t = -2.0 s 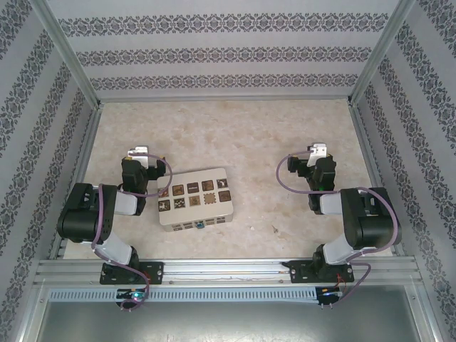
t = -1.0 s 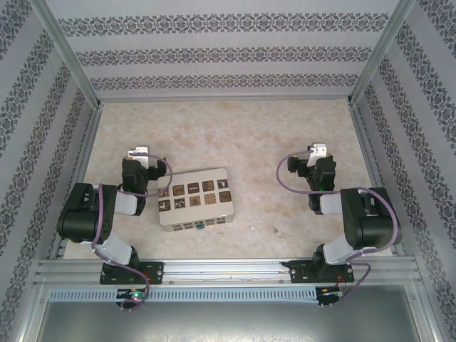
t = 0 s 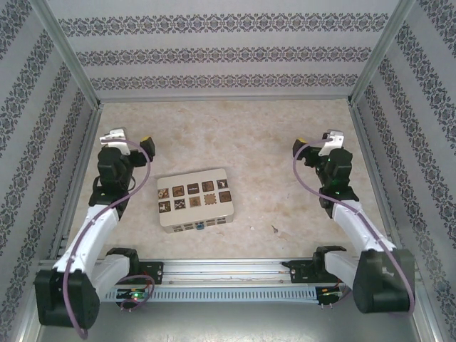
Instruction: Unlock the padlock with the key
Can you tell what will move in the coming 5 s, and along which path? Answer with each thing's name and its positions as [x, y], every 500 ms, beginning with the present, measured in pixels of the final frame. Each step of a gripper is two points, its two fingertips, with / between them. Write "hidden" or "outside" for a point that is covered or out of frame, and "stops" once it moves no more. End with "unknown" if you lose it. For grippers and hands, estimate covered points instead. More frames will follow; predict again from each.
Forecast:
beige patterned tin box: [195, 199] [195, 199] [199, 198] [202, 196] [216, 186] [223, 180] [227, 176] stops
small blue padlock: [199, 225] [199, 225] [202, 224] [204, 222] [215, 211] [217, 204] [217, 198] stops
robot's left gripper: [119, 142]/[146, 138] [139, 189]/[159, 179] [156, 207]/[172, 193] [167, 205]/[181, 194] [185, 185]/[200, 176] [195, 166]/[211, 158] [191, 157]/[209, 151] [163, 177]/[184, 171] [159, 188]/[179, 180] stops
robot's right gripper: [301, 139]/[325, 143] [259, 170]/[276, 176] [225, 195]/[244, 198] [218, 191]/[234, 195] [235, 184]/[250, 189] [240, 184]/[255, 190] [253, 180]/[274, 187] [274, 213]/[288, 219] [274, 228]/[284, 230] [274, 230]/[280, 231] [276, 231]/[277, 231]

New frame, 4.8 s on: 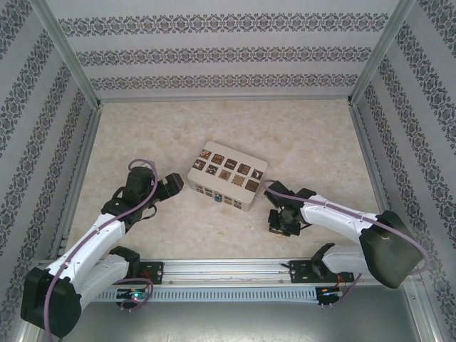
small metal key: hidden hidden [242, 177] [237, 175] [232, 173] [232, 173] [235, 167] [231, 161] [215, 158] [212, 160] [210, 162]
robot's left gripper: [159, 189]/[179, 180] [159, 187]/[178, 178] [177, 166]/[190, 161] [211, 162]/[221, 160] [227, 167]/[234, 166] [232, 167]/[232, 167] [225, 162]/[225, 162] [213, 151]/[213, 151] stops
robot's right gripper: [274, 231]/[278, 232] [272, 224]/[272, 224] [251, 187]/[251, 187] [236, 175]/[236, 175] [234, 175]/[234, 175] [233, 175]/[233, 175] [236, 167]/[240, 170] [234, 157]/[237, 157] [217, 160]/[220, 159] [213, 162]/[215, 162] [214, 163]/[214, 163]

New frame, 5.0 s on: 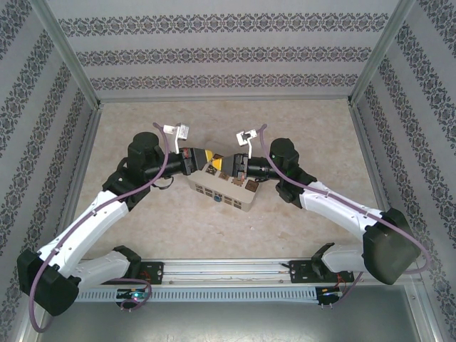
small metal key: [210, 162] [220, 172] [227, 179] stops
robot's left gripper: [211, 154]/[211, 154] [189, 157]/[199, 158] [182, 191]/[194, 191] [192, 194]/[203, 196] [198, 196]/[209, 199] [204, 196]/[214, 199] [208, 192]/[217, 195] [210, 193]/[218, 195] [213, 193]/[219, 194] stops
robot's right gripper: [214, 163]/[214, 163] [223, 173]/[223, 173] [229, 181]/[229, 181] [228, 183]/[228, 183] [226, 182]/[226, 182] [226, 181]/[226, 181] [226, 181]/[226, 181] [226, 181]/[226, 181] [226, 181]/[226, 181] [226, 181]/[226, 181] [229, 178]/[229, 178]

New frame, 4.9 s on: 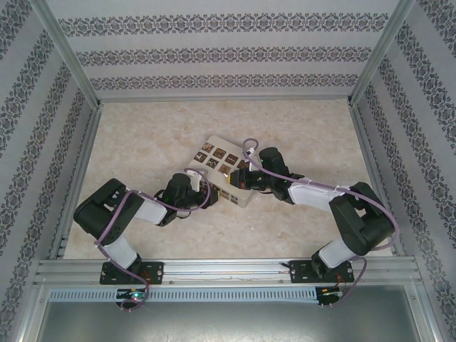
beige patterned tin box: [227, 171] [228, 170] [230, 169] [231, 168] [232, 168] [232, 167] [231, 166] stops
small blue padlock: [217, 193] [219, 190] [221, 187] [223, 185] [223, 185] [223, 184] [224, 183] stops
small metal key: [226, 175] [229, 186] [233, 197] [234, 199] [232, 196] [230, 193] [230, 190] [230, 188] [233, 191] stops
robot's left gripper: [215, 193]/[219, 193] [217, 189]/[220, 189] [220, 187]/[223, 186] [221, 186]/[224, 184] [221, 187]/[224, 185] [222, 186]/[225, 183] [222, 186]/[226, 184] stops
robot's right gripper: [228, 179]/[228, 179] [237, 184]/[237, 184] [235, 208]/[235, 208] [236, 202]/[236, 202] [235, 201]/[235, 201] [231, 196]/[231, 196] [232, 194]/[232, 194] [233, 191]/[234, 191] [234, 191]/[234, 191] [238, 198]/[238, 198] [235, 196]/[236, 196]

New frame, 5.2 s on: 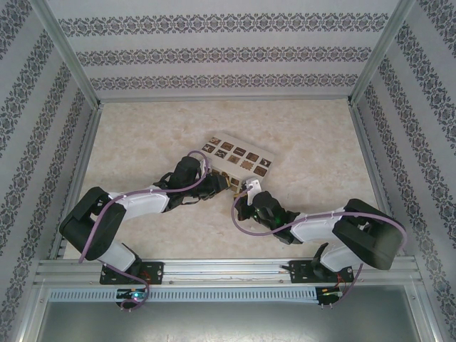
robot's left gripper: [226, 187]/[229, 185] [226, 187]/[229, 184] [226, 186]/[229, 184] [226, 184]/[229, 181] [226, 181]/[229, 179] [223, 186]/[230, 181] [203, 186]/[211, 180] [204, 190]/[210, 183] [209, 188]/[214, 181] [215, 183]/[218, 177] [220, 183]/[222, 178]
robot's right gripper: [235, 196]/[235, 196] [234, 193]/[234, 193] [233, 191]/[234, 191] [232, 188]/[232, 188] [229, 185]/[229, 185] [228, 187]/[228, 187] [227, 190]/[227, 190] [225, 188]/[225, 188] stops

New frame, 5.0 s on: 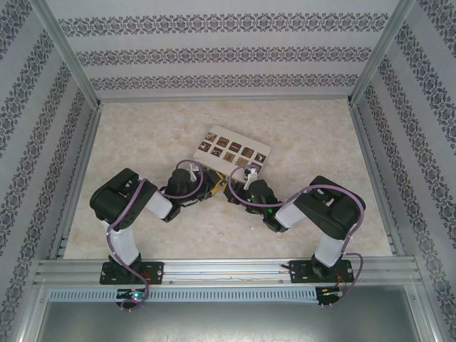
beige patterned tin box: [232, 157] [232, 157] [230, 161] [228, 165] [226, 166] stops
robot's left gripper: [220, 183]/[222, 177] [222, 180]/[222, 179] [219, 176]/[219, 175] [218, 179]/[219, 178] [214, 185]/[214, 184] stops
robot's right gripper: [225, 186]/[225, 186] [224, 185]/[225, 186] [234, 188]/[242, 189] [240, 196]/[250, 184] [232, 197]/[237, 183] [226, 196]/[227, 186] [221, 195]/[222, 187] [221, 194]/[221, 189] [220, 192]/[220, 189] stops

